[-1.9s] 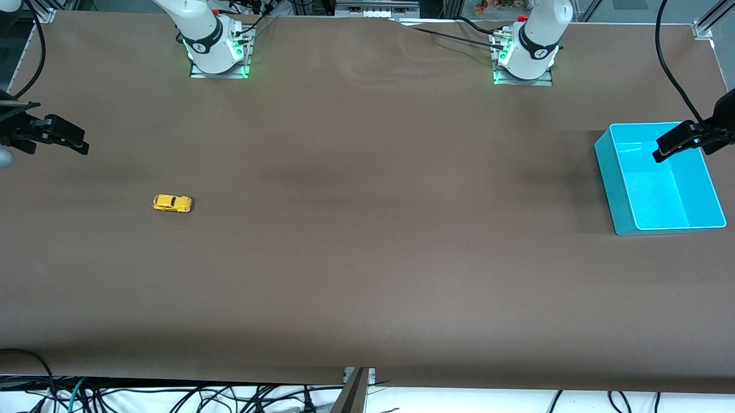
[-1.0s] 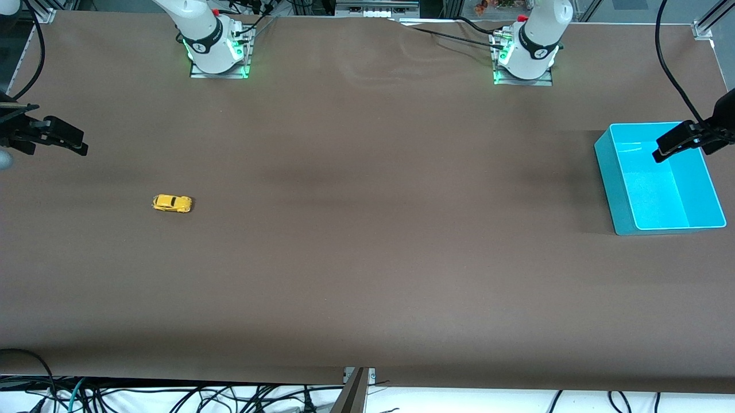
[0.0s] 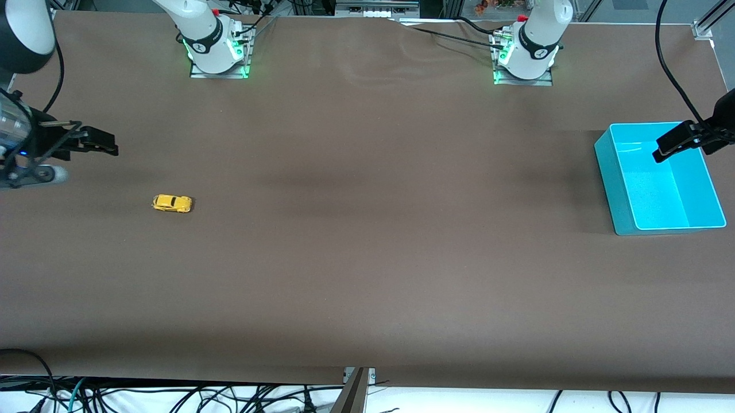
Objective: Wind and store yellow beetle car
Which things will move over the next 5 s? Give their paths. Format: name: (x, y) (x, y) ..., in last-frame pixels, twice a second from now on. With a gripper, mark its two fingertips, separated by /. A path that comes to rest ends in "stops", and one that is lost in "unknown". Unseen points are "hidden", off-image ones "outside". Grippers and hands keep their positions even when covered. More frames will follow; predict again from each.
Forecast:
yellow beetle toy car: (172, 203) (172, 203) (172, 203) (172, 203) (172, 203) (172, 203) (172, 203) (172, 203) (184, 205) (176, 206) (158, 207)
robot's right gripper: (71, 156)/(114, 151) (115, 202)/(143, 176) (149, 224)/(163, 193) (170, 225)/(178, 196) (152, 221)/(159, 193) (156, 218)/(162, 190) (161, 214)/(165, 190) (164, 208)/(166, 196) (172, 209)/(173, 198) (189, 211)/(191, 199) (161, 212)/(162, 200)

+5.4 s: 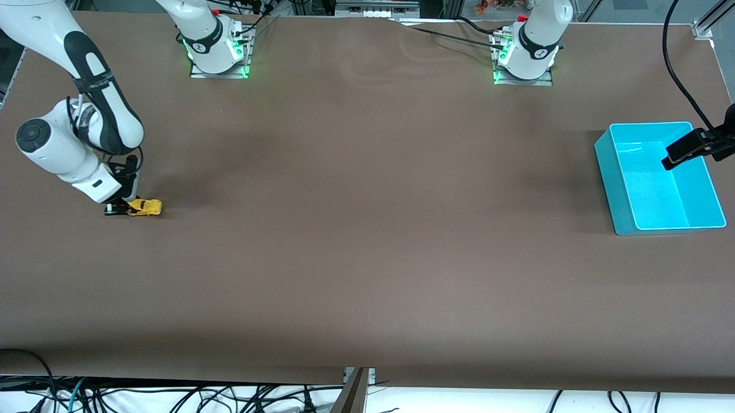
yellow beetle toy car: (142, 208) (139, 208) (202, 200) (335, 180) (452, 161) (516, 150) (578, 139) stops
robot's left gripper: (666, 165)/(712, 156) (666, 165)/(711, 156) (666, 166)/(711, 157) (666, 166)/(711, 157) (666, 166)/(711, 157) (668, 165)/(714, 156) (668, 165)/(714, 156) (668, 166)/(714, 156) (674, 165)/(719, 155) (682, 150)/(724, 135) (686, 150)/(718, 126)
robot's right gripper: (133, 212)/(135, 201) (126, 214)/(129, 201) (108, 234)/(113, 204) (95, 235)/(106, 203) (68, 226)/(91, 194) (48, 212)/(82, 190) (40, 194)/(79, 180) (28, 191)/(69, 176) outside/(52, 174) (17, 175)/(70, 168) (35, 161)/(84, 156)

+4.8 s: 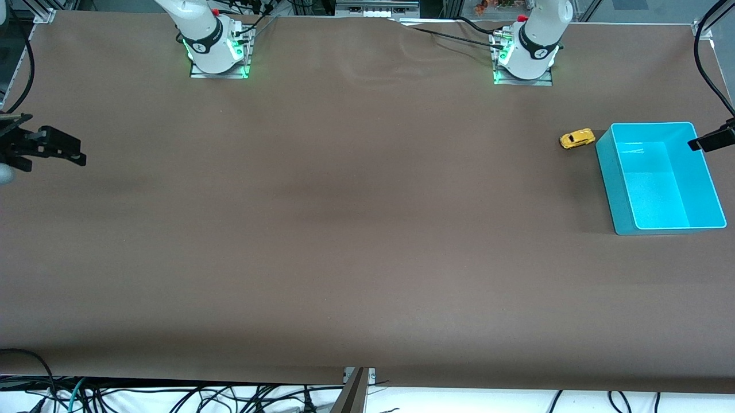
yellow beetle toy car: (578, 139) (578, 139) (578, 139) (578, 139) (578, 139) (578, 139) (583, 140) (600, 143) (616, 146) (635, 145) (658, 138)
robot's left gripper: (692, 145)/(727, 124) (650, 166)/(672, 138) (595, 168)/(604, 138) (580, 162)/(581, 133) (601, 155)/(595, 128) (590, 154)/(580, 128) (581, 151)/(573, 128) (582, 150)/(577, 138) (611, 154)/(604, 141) (639, 153)/(637, 137) (658, 147)/(657, 132)

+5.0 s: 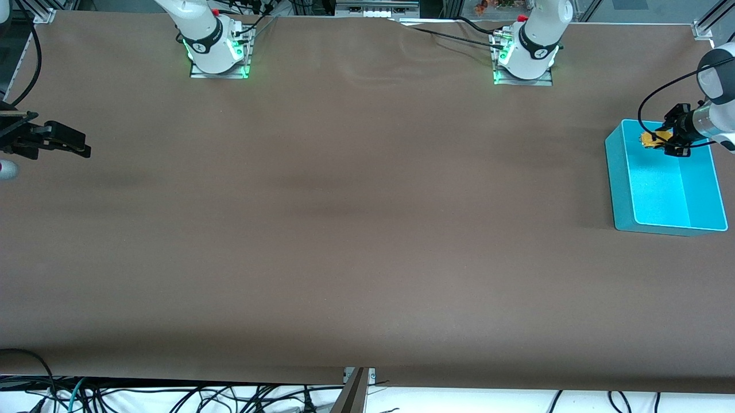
yellow beetle toy car: (659, 138) (638, 140) (629, 143) (625, 147) stops
robot's left gripper: (658, 147)/(658, 132) (633, 150)/(632, 136) (623, 152)/(621, 138) (621, 158)/(619, 141) (645, 171)/(641, 143) (674, 191)/(673, 157) (675, 185)/(690, 151) (666, 152)/(705, 135) (662, 143)/(707, 131) stops

